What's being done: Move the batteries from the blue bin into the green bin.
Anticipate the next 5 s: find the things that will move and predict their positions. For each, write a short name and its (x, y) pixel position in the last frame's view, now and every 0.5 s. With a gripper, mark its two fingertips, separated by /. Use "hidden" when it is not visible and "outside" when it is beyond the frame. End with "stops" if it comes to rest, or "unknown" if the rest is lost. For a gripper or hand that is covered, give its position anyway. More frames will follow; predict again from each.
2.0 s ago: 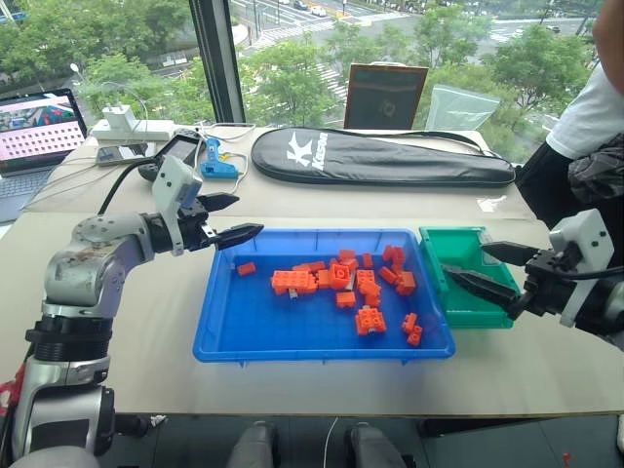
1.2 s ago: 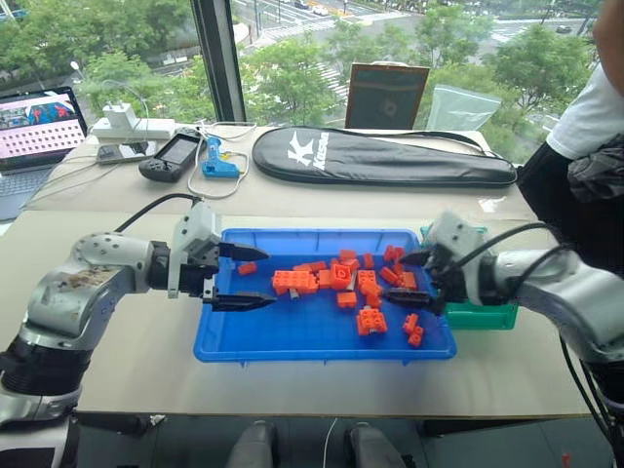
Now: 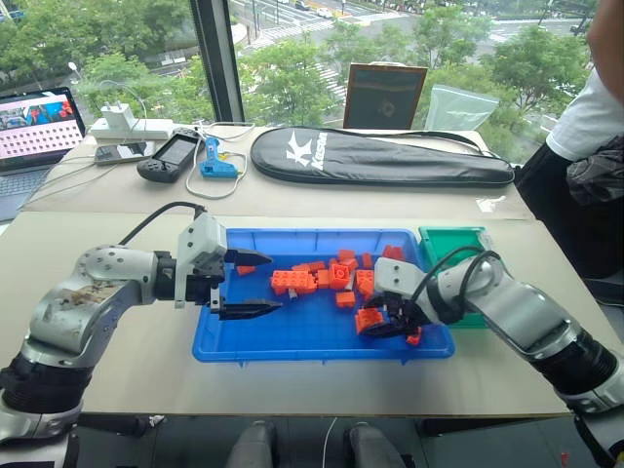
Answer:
gray battery: (370, 319) (370, 319) (370, 319) (370, 319) (366, 320) (366, 320) (366, 320) (366, 320) (369, 313) (374, 303) hidden
orange square brick: (369, 319) (383, 297) (388, 290) (388, 290) hidden (388, 290) (389, 291) (388, 292) hidden (388, 291) (384, 290)
small orange brick: (379, 322) (379, 322) (379, 322) (379, 322) (378, 324) (387, 303) (385, 273) hidden hidden hidden hidden
small orange brick: (346, 299) (346, 299) (346, 299) (346, 299) (346, 299) (346, 299) (342, 299) (336, 297) stops
left gripper: (273, 260)/(284, 304) (274, 255)/(285, 299) (280, 256)/(290, 301) (280, 256)/(290, 301) (280, 255)/(291, 300) (280, 254)/(291, 299) (281, 253)/(292, 298) (280, 252)/(291, 297) stops
right gripper: (364, 305)/(360, 331) (378, 288)/(373, 309) (392, 253)/(381, 290) (382, 285)/(381, 327) (370, 311)/(374, 338) (382, 292)/(381, 312) (376, 274)/(375, 303) (364, 297)/(368, 340) (365, 297)/(368, 336) (377, 278)/(375, 310) (390, 250)/(384, 286)

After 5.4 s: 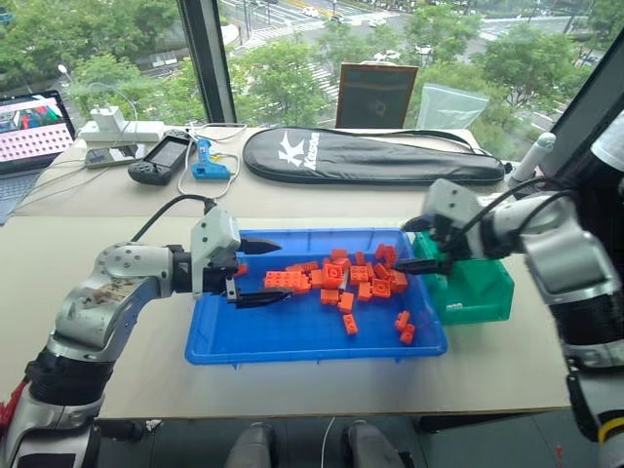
orange hollow square brick: (332, 276) (337, 276) (339, 277) (378, 260) (384, 262) hidden hidden (384, 274) stops
orange square brick: (359, 275) (363, 275) hidden (364, 275) (361, 275) (360, 276) (360, 277) (384, 292) (391, 326) (392, 334) (393, 334)
left gripper: (283, 247)/(292, 293) (272, 246)/(284, 291) (268, 246)/(281, 291) (272, 245)/(283, 290) stops
right gripper: (401, 228)/(391, 267) (346, 252)/(339, 289) (335, 264)/(330, 287) (373, 247)/(366, 269) (362, 240)/(358, 276) (348, 251)/(346, 285) (350, 264)/(349, 287) (379, 279)/(377, 303) (378, 283)/(377, 320) (365, 261)/(362, 297) (362, 259)/(359, 290)

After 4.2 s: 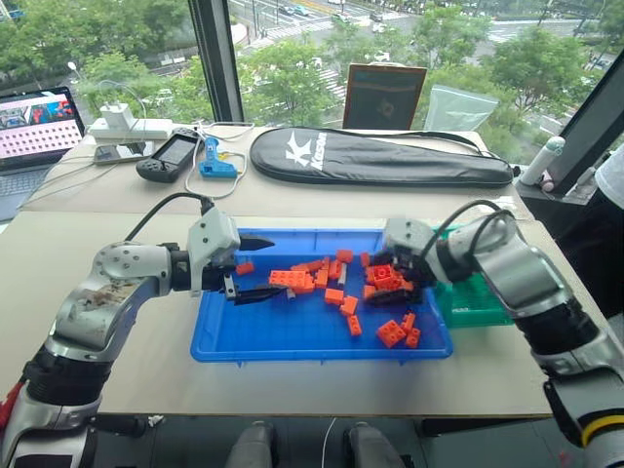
gray battery: (344, 274) (350, 273) (355, 271) (374, 266) (445, 248) (469, 270) hidden (469, 285) (469, 285) (469, 285) hidden
long orange brick: (288, 280) (288, 280) (288, 280) (288, 280) (288, 280) (285, 280) (285, 280) (284, 280) (306, 278) (345, 275) (347, 277)
left gripper: (275, 244)/(286, 289) (274, 243)/(285, 288) (274, 243)/(285, 288) (275, 242)/(287, 287) (284, 240)/(296, 283) (273, 231)/(287, 273) (226, 231)/(243, 273) (206, 245)/(223, 287) (215, 248)/(232, 289) (230, 242)/(244, 283) (229, 243)/(243, 284)
right gripper: (367, 262)/(364, 301) (364, 261)/(361, 294) (361, 259)/(358, 287) (373, 254)/(369, 278) (445, 237)/(433, 261) (465, 229)/(448, 262) (370, 237)/(360, 273) (301, 258)/(294, 288) (318, 261)/(309, 285) (360, 254)/(350, 276) (308, 252)/(301, 287)

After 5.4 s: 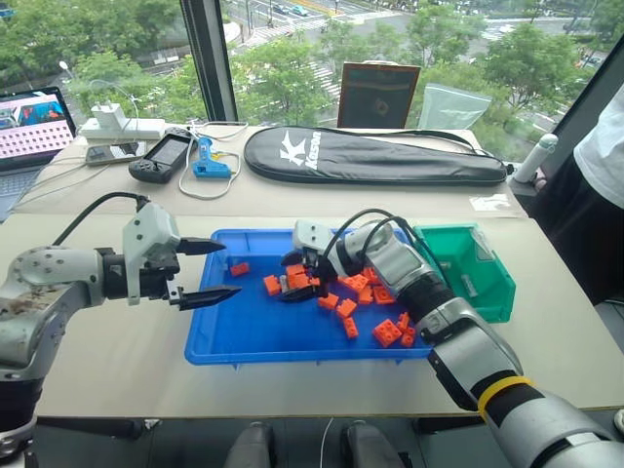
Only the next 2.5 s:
gray battery: (284, 288) (284, 288) (290, 279) (407, 252) (469, 260) (462, 292)
left gripper: (226, 247)/(242, 289) (222, 247)/(241, 288) (228, 242)/(246, 283) (276, 231)/(286, 272) (280, 210)/(294, 247) (230, 178)/(258, 209)
right gripper: (281, 262)/(278, 298) (273, 274)/(275, 309) (282, 267)/(282, 293) (400, 241)/(390, 265) (490, 220)/(466, 243) (546, 188)/(514, 208)

